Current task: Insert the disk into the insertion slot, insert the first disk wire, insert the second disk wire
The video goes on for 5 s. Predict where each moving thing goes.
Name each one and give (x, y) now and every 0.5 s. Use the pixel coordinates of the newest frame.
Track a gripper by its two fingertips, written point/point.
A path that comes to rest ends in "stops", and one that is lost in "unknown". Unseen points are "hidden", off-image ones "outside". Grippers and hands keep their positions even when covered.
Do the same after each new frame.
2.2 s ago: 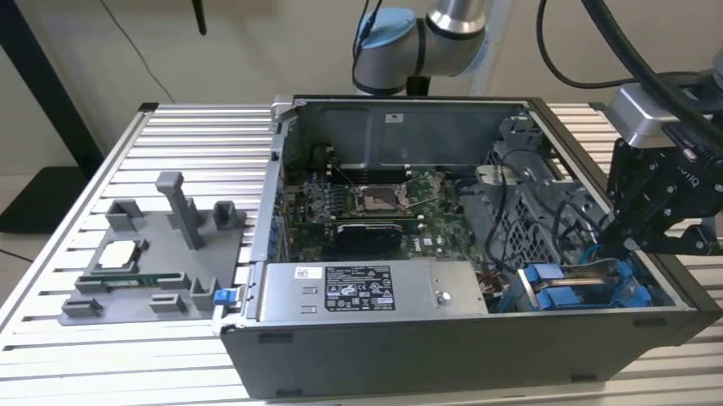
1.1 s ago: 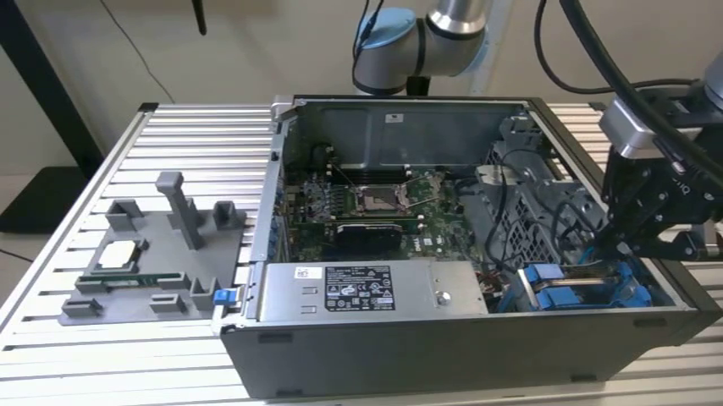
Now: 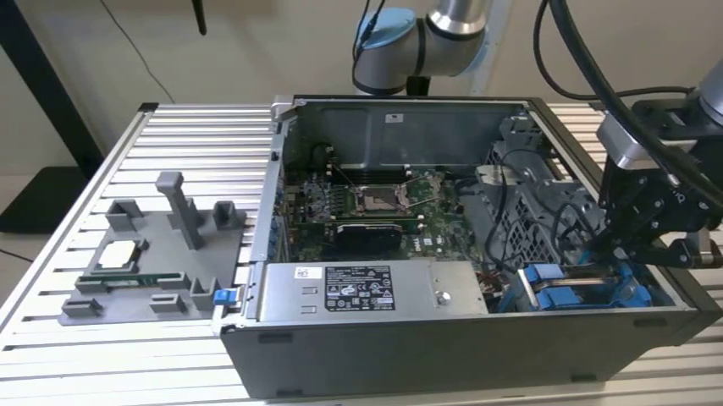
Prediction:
gripper: (603, 253)/(603, 253) (602, 255)/(602, 255) (602, 257)/(602, 257) (602, 258)/(602, 258) (601, 258)/(601, 258) (600, 259)/(600, 259) (600, 259)/(600, 259) (599, 259)/(599, 259) (599, 259)/(599, 259) (598, 261)/(598, 261) (587, 223)/(623, 293)

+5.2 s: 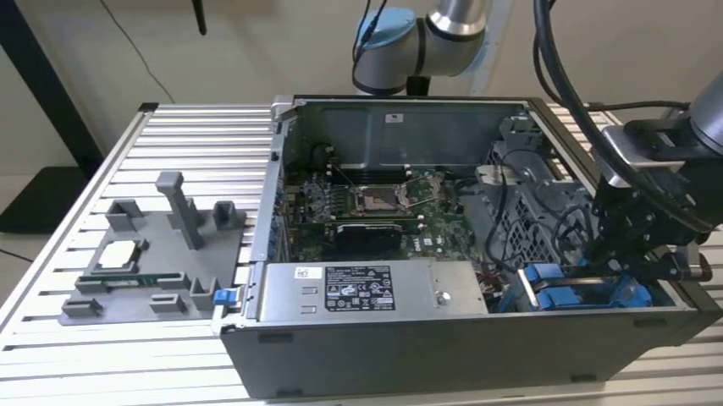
blue SATA data cable: (587, 259) (591, 258) (595, 256) (597, 255) (600, 253) stops
gripper: (587, 222)/(624, 292) (590, 217)/(628, 288) (593, 213)/(632, 284) (596, 207)/(636, 278) (598, 199)/(639, 270) (599, 190)/(639, 260) (598, 184)/(640, 252) (598, 183)/(639, 251) (598, 183)/(639, 251) (600, 183)/(642, 251) (607, 182)/(650, 250)

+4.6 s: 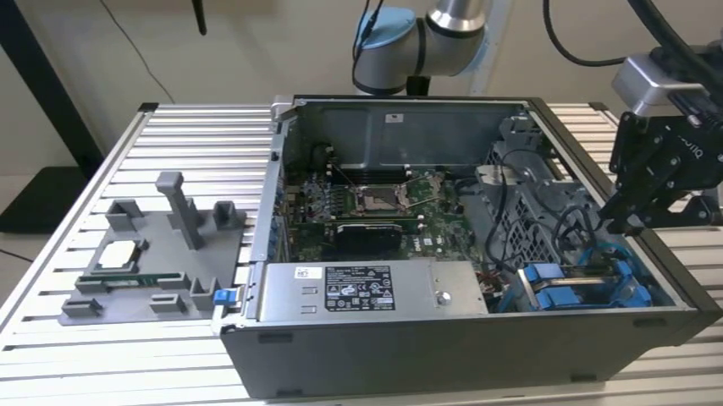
gripper: (602, 183)/(643, 250) (609, 182)/(652, 250) (618, 182)/(663, 249) (627, 182)/(672, 249) (628, 185)/(674, 252) (627, 187)/(672, 255) (626, 189)/(670, 257) (638, 228)/(638, 228) stops

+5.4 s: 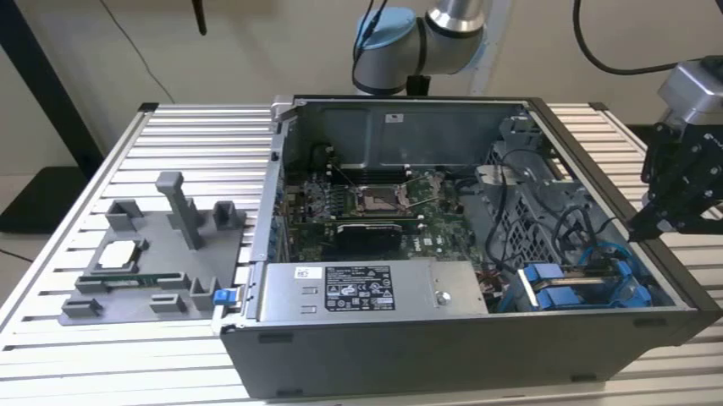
black disk power cable: (600, 231) (600, 231) (600, 231) (600, 231) (600, 231) (600, 231) (601, 232) (600, 231) (596, 226) (587, 222) (576, 218)
gripper: (642, 229)/(642, 229) (642, 231)/(642, 231) (642, 231)/(642, 231) (629, 192)/(676, 260) (628, 193)/(676, 261) (627, 194)/(675, 262) (640, 234)/(640, 234) (640, 234)/(640, 234) (637, 227)/(637, 227) (626, 220)/(626, 220) (610, 217)/(610, 217)

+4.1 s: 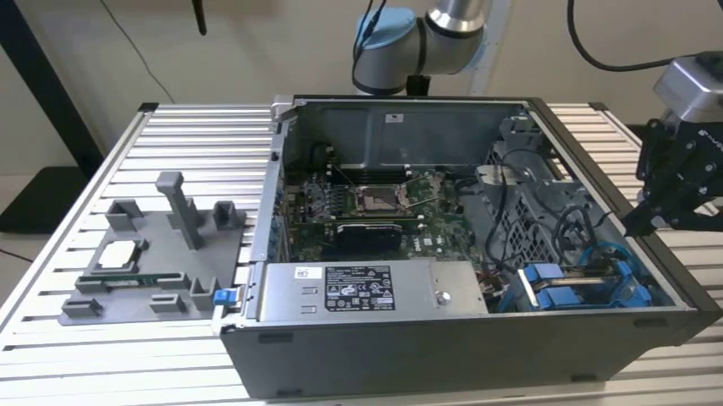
black disk power cable: (595, 226) (584, 221) (574, 217) (564, 215) (563, 221) (562, 225) (561, 228) stops
gripper: (635, 226)/(635, 226) (623, 219)/(623, 219) (607, 217)/(607, 217) (588, 218)/(588, 218) (586, 231)/(586, 231) (586, 245)/(586, 245) (583, 250)/(583, 250) (583, 254)/(583, 254) (587, 256)/(587, 256) stops

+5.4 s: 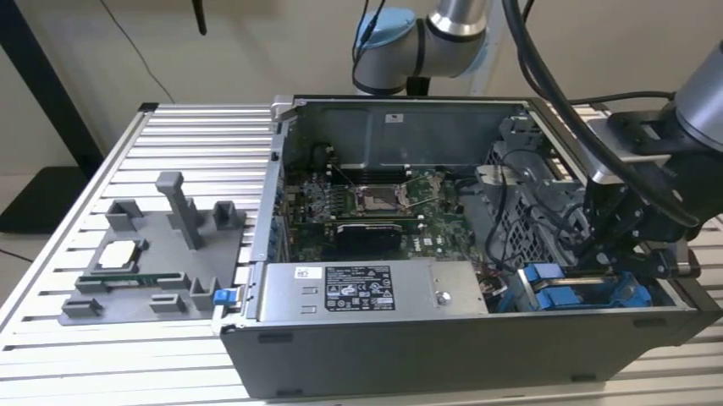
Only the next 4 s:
black disk power cable: (563, 231) (563, 232) (563, 232) (564, 232) (565, 231) (567, 230) (571, 230) (575, 229) (577, 229)
gripper: (588, 259)/(588, 259) (587, 259)/(587, 259) (587, 259)/(587, 259) (585, 262)/(585, 262) (573, 223)/(610, 295) (582, 208)/(623, 281) (592, 193)/(636, 267) (603, 177)/(651, 252) (604, 174)/(653, 250)

